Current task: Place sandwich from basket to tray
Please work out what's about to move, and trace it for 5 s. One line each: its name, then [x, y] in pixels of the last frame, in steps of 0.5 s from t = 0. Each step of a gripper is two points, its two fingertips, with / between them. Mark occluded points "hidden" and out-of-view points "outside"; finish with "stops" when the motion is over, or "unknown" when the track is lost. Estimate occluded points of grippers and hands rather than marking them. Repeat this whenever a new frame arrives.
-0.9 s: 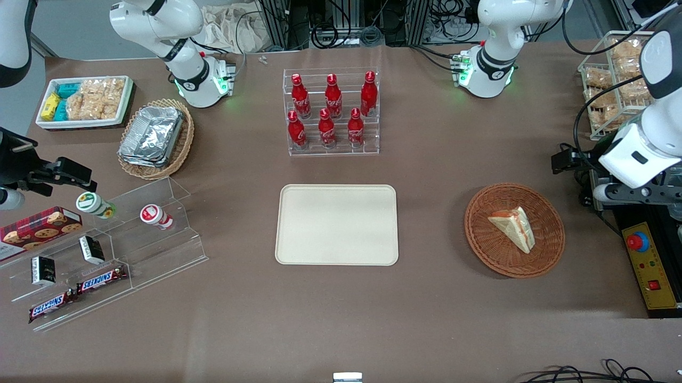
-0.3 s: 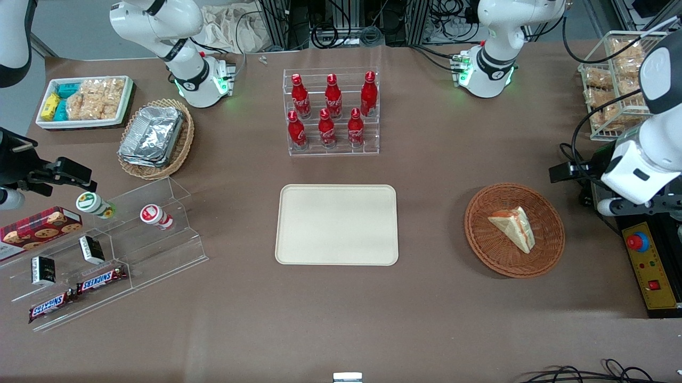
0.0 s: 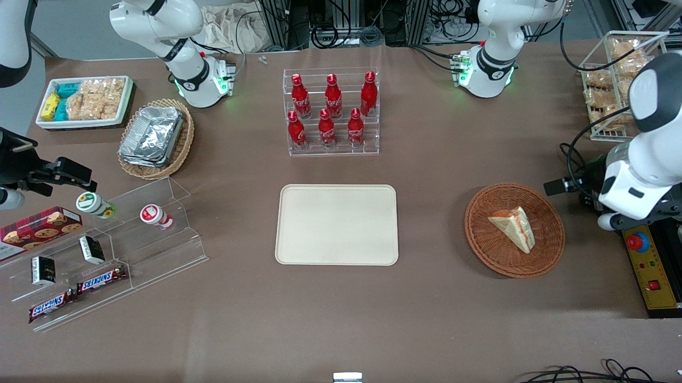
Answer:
triangular sandwich: [515, 228] [515, 228] [515, 228] [515, 228] [515, 228] [515, 228] [524, 225] [559, 214] [510, 185] [418, 207] [382, 225]
gripper: [549, 196]/[585, 186] [533, 220]/[562, 204] [520, 235]/[542, 215] [516, 235]/[538, 214] [508, 232]/[529, 213] [506, 232]/[518, 220] [514, 229]/[522, 222] [559, 207]/[566, 202] [515, 177]/[523, 173] [413, 192]/[421, 191] [376, 218]/[383, 218]

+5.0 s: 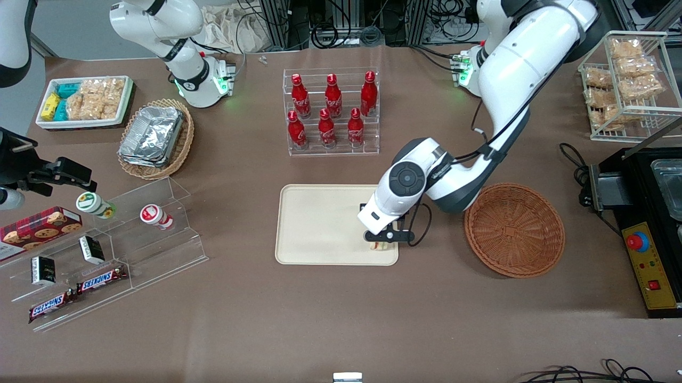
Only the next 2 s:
gripper: [375, 218]/[382, 219] [378, 220]/[383, 220] [371, 218]/[391, 218] [397, 227]/[429, 219] [458, 208]/[493, 198]

